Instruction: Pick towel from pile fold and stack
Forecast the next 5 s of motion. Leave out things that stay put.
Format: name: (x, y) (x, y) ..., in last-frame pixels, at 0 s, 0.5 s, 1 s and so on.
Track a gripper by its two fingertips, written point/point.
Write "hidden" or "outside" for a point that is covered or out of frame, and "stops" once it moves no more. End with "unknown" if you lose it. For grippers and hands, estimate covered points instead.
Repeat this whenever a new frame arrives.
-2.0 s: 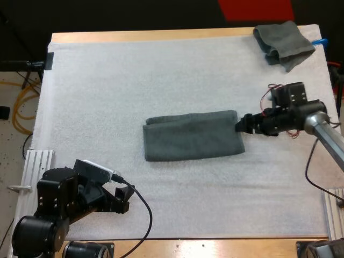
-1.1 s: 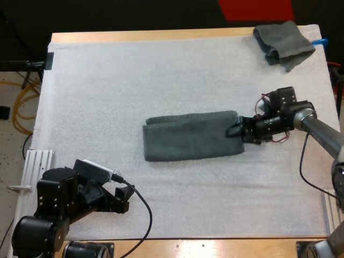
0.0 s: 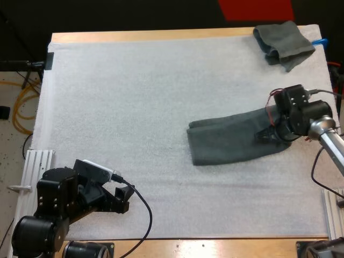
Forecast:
folded dark gray towel: (238, 137) (223, 140) (216, 141) stops
robot's left gripper: (107, 179)/(133, 185) (107, 179)/(133, 185) (109, 179)/(134, 185) (109, 179)/(134, 186) (110, 180)/(134, 186) (110, 180)/(134, 186) (110, 179)/(134, 185) (110, 179)/(135, 185) (114, 165)/(138, 170) (156, 143)/(179, 143) (186, 140)/(208, 135)
robot's right gripper: (282, 133)/(282, 132) (234, 142)/(235, 141) (205, 147)/(206, 147) (196, 147)/(209, 143) (190, 149)/(208, 143) (180, 165)/(197, 158) (190, 150)/(209, 136) (243, 170)/(267, 152) (269, 186)/(294, 164) stops

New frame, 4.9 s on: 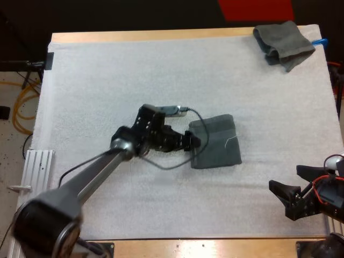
folded dark gray towel: (214, 142) (214, 142) (216, 142) (202, 141) (138, 138) (112, 139) (99, 141) (89, 142) stops
robot's left gripper: (183, 142)/(205, 138) (196, 145)/(216, 135) (206, 151)/(226, 142) (205, 144)/(206, 144) (127, 131)/(128, 132) (82, 136)/(83, 136) (71, 136)/(83, 135) (66, 113)/(82, 111) (93, 107)/(110, 110) (92, 108)/(110, 112) (60, 111)/(80, 113)
robot's right gripper: (268, 185)/(293, 164) (268, 185)/(293, 164) (268, 185)/(293, 164) (268, 185)/(293, 164) (267, 187)/(291, 166) (265, 190)/(288, 168) (264, 188)/(287, 165) (263, 188)/(285, 165) (238, 165)/(260, 143) (252, 129)/(277, 114) (307, 119)/(339, 110)

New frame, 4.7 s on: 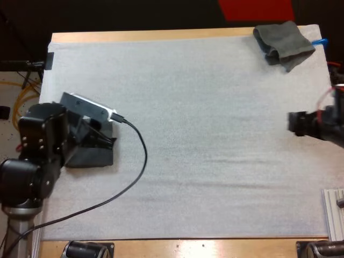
robot's left gripper: (81, 108)/(101, 112) (43, 120)/(65, 120) (1, 171)/(29, 169) (34, 219)/(57, 219) (44, 217)/(66, 217) (72, 185)/(90, 186) (75, 184)/(93, 185) stops
robot's right gripper: (288, 119)/(317, 108) (315, 128)/outside (341, 160)/outside outside (325, 195)/outside (309, 183)/outside (305, 184)/(338, 175) stops

